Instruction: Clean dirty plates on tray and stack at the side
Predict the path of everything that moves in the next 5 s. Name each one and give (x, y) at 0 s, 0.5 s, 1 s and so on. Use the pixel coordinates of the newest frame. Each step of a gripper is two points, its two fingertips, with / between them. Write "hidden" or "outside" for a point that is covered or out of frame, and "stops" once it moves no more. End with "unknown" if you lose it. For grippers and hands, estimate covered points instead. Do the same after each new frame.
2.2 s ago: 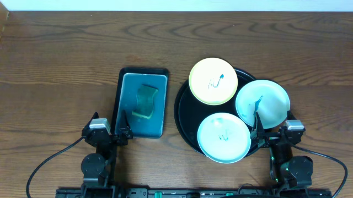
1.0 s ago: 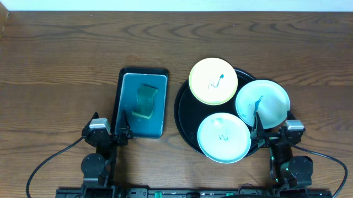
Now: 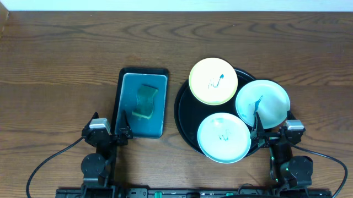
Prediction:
robot's left gripper: (97, 115)/(121, 112) (97, 115)/(121, 111) (98, 119)/(122, 114) (96, 109)/(121, 103) (99, 102)/(125, 97) (102, 106)/(127, 100) (107, 86)/(131, 81) (130, 96)/(147, 95) (136, 104)/(151, 103) (137, 101)/(151, 101) (136, 99)/(150, 100)
robot's right gripper: (256, 113)/(286, 112) (256, 113)/(286, 112) (256, 114)/(285, 113) (257, 120)/(286, 122) (254, 122)/(282, 125) (248, 123)/(276, 125) stops

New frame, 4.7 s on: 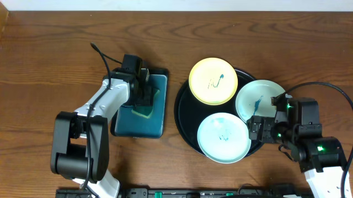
robot's left gripper: (135, 101)/(149, 100) (140, 99)/(154, 101) (139, 98)/(152, 101) (141, 100)/(149, 101) (144, 102)/(146, 102) (142, 104)/(143, 104) (139, 100)/(140, 100) stops

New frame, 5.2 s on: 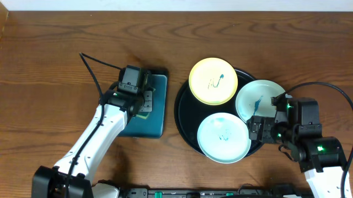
green and yellow sponge: (143, 102) (143, 102) (143, 102) (144, 95) (143, 78) (139, 62) (139, 62) (142, 70) (144, 95) (157, 100) (186, 104)
robot's left gripper: (139, 100)/(140, 100) (139, 100)/(140, 100) (139, 100)/(140, 100) (139, 100)/(140, 100) (140, 69)/(142, 69) (132, 60)/(134, 60) (132, 61)/(134, 61) (135, 71)/(137, 71) (140, 98)/(141, 98) (143, 99)/(145, 99) (196, 103)/(197, 104)

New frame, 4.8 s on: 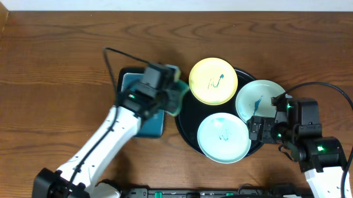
green and yellow sponge: (175, 97) (201, 114) (222, 128) (222, 128) (221, 128) (216, 122) (213, 124) (216, 128) (224, 135) (217, 129) (208, 120)
light blue plate: (224, 138) (224, 138) (224, 138) (224, 138) (220, 134) (217, 131) (215, 131) (216, 131) (216, 131) (215, 130) (212, 129)
robot's left gripper: (173, 95)/(175, 96) (211, 119)/(212, 119) (219, 126)/(220, 127) (219, 126)/(220, 127) (219, 126)/(220, 127) (215, 122)/(216, 122) (211, 123)/(212, 123) (214, 126)/(215, 127) (221, 135)/(222, 136) (214, 126)/(215, 127) (202, 119)/(204, 119)
robot's right gripper: (248, 123)/(276, 126) (250, 128)/(272, 133) (246, 135)/(263, 139) (246, 136)/(253, 138) (243, 139)/(243, 139) (239, 136)/(239, 136) (237, 135)/(237, 135) (237, 136)/(237, 136) (238, 136)/(238, 136) (237, 136)/(237, 136) (235, 136)/(235, 136)

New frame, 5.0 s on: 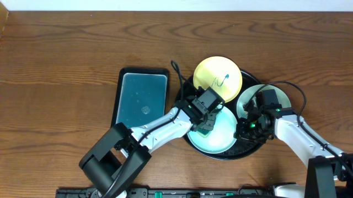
green and yellow sponge: (208, 120) (213, 128) (218, 136) (212, 128) (206, 120) (201, 112) (172, 102) (146, 96) (146, 101) (146, 106) (146, 106)
robot's left gripper: (202, 119)/(204, 119) (210, 131)/(211, 131) (218, 133)/(220, 134) (206, 117)/(207, 117) (196, 121)/(197, 121) (195, 112)/(196, 112) (165, 98)/(166, 98) (142, 95)/(143, 95) (143, 104)/(144, 104) stops

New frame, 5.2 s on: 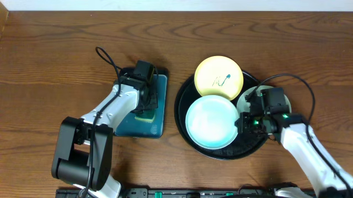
light blue plate: (212, 122) (225, 114) (235, 107) (235, 103) (236, 99) (232, 99) (238, 95) (272, 91) (307, 87) (326, 91) (324, 92)
robot's right gripper: (236, 124)/(236, 124) (257, 117)/(257, 117) (262, 107)/(262, 107) (260, 100)/(260, 100) (257, 92)/(257, 92) (250, 91)/(250, 91) (256, 89)/(256, 89) (284, 90)/(284, 90) (327, 102)/(327, 102) (338, 118)/(338, 118) (334, 113)/(334, 113)

